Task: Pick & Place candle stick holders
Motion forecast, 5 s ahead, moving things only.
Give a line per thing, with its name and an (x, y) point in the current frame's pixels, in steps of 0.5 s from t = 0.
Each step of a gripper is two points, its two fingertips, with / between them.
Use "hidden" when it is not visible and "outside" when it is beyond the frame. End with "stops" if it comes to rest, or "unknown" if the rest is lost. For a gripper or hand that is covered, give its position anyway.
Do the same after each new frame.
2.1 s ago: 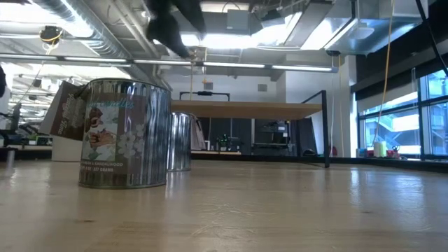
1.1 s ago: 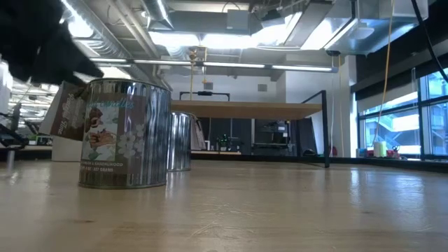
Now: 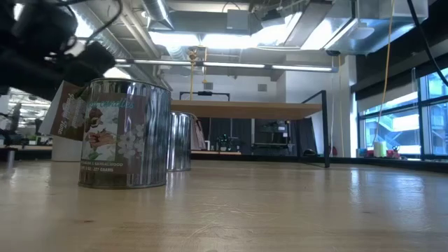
silver tin candle with tag: (171, 141) (182, 141) (187, 142) (184, 141) (186, 142) (189, 136) (198, 108) (207, 79) (209, 65) (201, 72) (199, 77)
robot's left gripper: (149, 122)/(145, 117) (181, 141)/(185, 143) (198, 134)/(207, 131) (182, 158)/(192, 161) (186, 158)/(198, 163) (190, 159)/(201, 160) (211, 144)/(222, 138) (219, 79)/(231, 71) (203, 82)/(222, 78) (193, 88)/(215, 85) (191, 92)/(213, 89)

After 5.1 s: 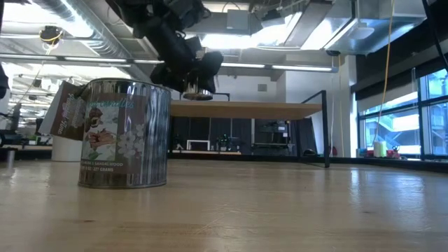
robot's left gripper: (192, 95)/(214, 93) (193, 99)/(215, 98) (193, 99)/(215, 99) (191, 88)/(212, 88) (191, 89)/(213, 89) (191, 90)/(213, 90) (188, 78)/(209, 78) (190, 63)/(210, 60) (221, 16)/outside outside outside

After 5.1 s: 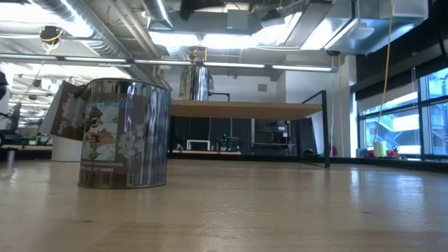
robot's left gripper: (227, 7)/outside (250, 28)/(250, 27) (236, 61)/(236, 61) (223, 68)/(223, 68) (217, 73)/(217, 73) (208, 76)/(208, 76) (222, 63)/(222, 63) outside outside outside outside
robot's right gripper: outside outside outside outside outside outside outside outside outside outside (446, 6)/outside

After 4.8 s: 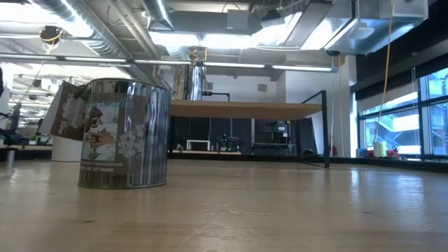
robot's right gripper: outside/(415, 1) outside outside outside outside outside outside outside outside outside (400, 55)/(402, 56)

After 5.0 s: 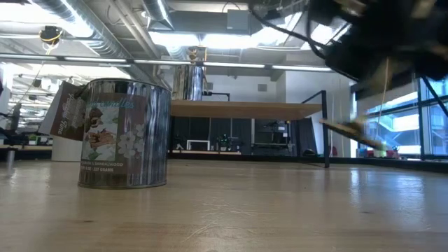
brass candlestick holder: (368, 106) (224, 17) hidden hidden hidden hidden (205, 4) (210, 7) (203, 9) stops
robot's right gripper: (400, 55)/(402, 56) outside outside outside outside outside outside outside outside stops

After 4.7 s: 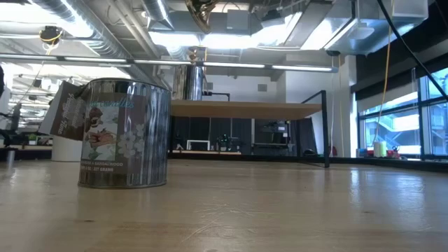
brass candlestick holder: (201, 11) (203, 10) (193, 6) (179, 6) (164, 6) (149, 6) hidden hidden hidden hidden hidden

